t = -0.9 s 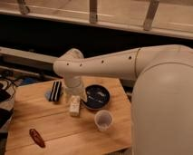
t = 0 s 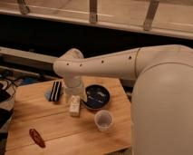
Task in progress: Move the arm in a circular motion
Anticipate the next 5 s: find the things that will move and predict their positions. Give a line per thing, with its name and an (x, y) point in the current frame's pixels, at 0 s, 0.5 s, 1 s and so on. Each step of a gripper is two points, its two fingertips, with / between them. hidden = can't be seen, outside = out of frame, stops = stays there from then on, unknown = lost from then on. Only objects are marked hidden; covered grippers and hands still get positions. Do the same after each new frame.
robot's right gripper: (68, 102)/(87, 101) (68, 103)/(87, 101) (68, 103)/(87, 101) (68, 103)/(87, 101) (71, 103)/(85, 101) (75, 102)/(82, 102) (82, 94)/(84, 93) (89, 88)/(91, 88) (99, 84)/(102, 84) (97, 89)/(99, 89) (101, 92)/(103, 92)

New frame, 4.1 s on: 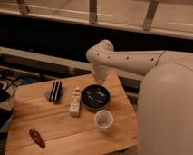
robot's right gripper: (99, 84)/(101, 84) (96, 90)/(98, 90) (103, 94)/(106, 94) (98, 97)/(101, 97) (95, 99)/(98, 98) (91, 97)/(94, 96) (92, 92)/(95, 92) stops

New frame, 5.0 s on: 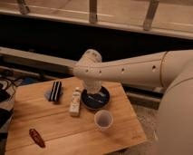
robot's right gripper: (94, 92)/(96, 92) (93, 92)/(95, 91) (95, 86)/(97, 86) (106, 81)/(109, 81) (110, 90)/(112, 89) (102, 98)/(104, 98) (97, 98)/(99, 97) (91, 100)/(94, 99) (93, 94)/(96, 94) (96, 86)/(99, 86) (102, 86)/(105, 86)

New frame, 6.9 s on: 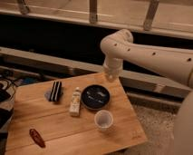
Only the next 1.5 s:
robot's right gripper: (110, 81)/(112, 82) (111, 88)/(113, 88) (101, 97)/(103, 97) (94, 99)/(97, 98)

